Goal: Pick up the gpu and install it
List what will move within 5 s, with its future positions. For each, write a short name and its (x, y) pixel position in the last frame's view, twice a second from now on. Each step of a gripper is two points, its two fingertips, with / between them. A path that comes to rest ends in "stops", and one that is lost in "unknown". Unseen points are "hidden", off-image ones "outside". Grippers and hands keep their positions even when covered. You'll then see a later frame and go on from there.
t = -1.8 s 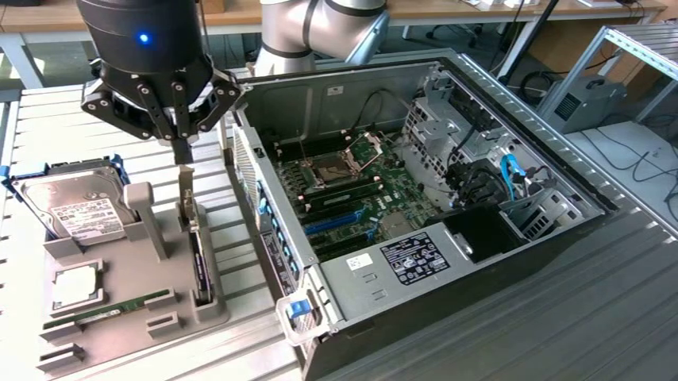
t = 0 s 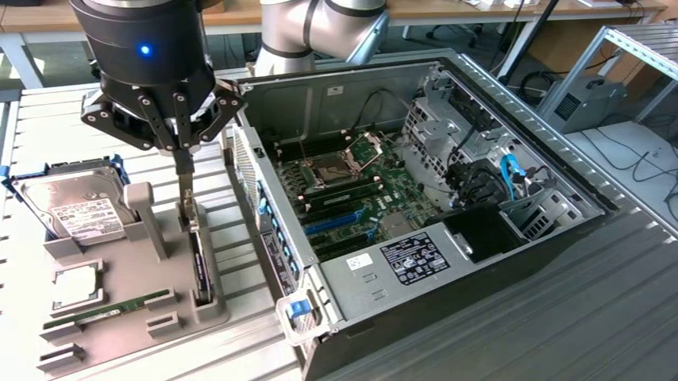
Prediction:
gripper: (188, 168)/(187, 168) (188, 170)/(188, 170) (189, 172)/(188, 172) (189, 174)/(188, 174) (189, 176)/(188, 176) (189, 178)/(189, 178) (189, 179)/(188, 179) (189, 181)/(188, 181) (188, 184)/(187, 184) stops

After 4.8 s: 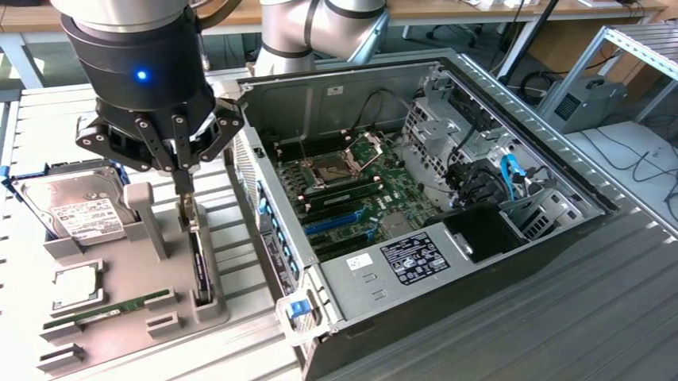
gripper: (188, 188)/(187, 188) (188, 189)/(187, 189) (188, 190)/(187, 190) (188, 190)/(187, 190) (195, 188)/(181, 191) (207, 185)/(167, 193) (213, 183)/(160, 193) (207, 190)/(170, 197) (210, 207)/(176, 214) (212, 216)/(179, 223) (213, 218)/(180, 225)

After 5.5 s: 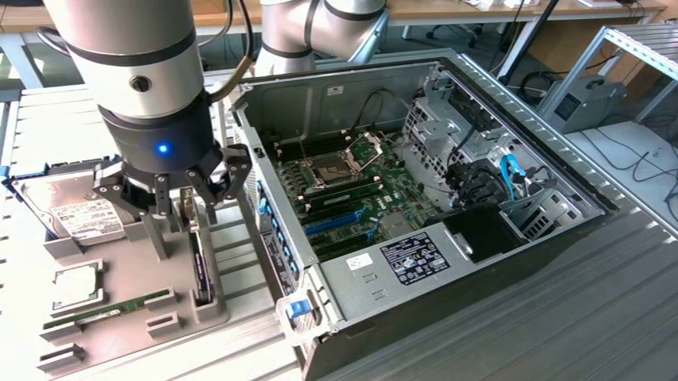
gripper: (213, 219)/(180, 226) (213, 220)/(180, 227) (213, 222)/(181, 229) (214, 224)/(182, 231) (214, 226)/(182, 233) (215, 228)/(183, 235) (215, 230)/(184, 237) (216, 232)/(184, 239) (216, 234)/(185, 241) stops

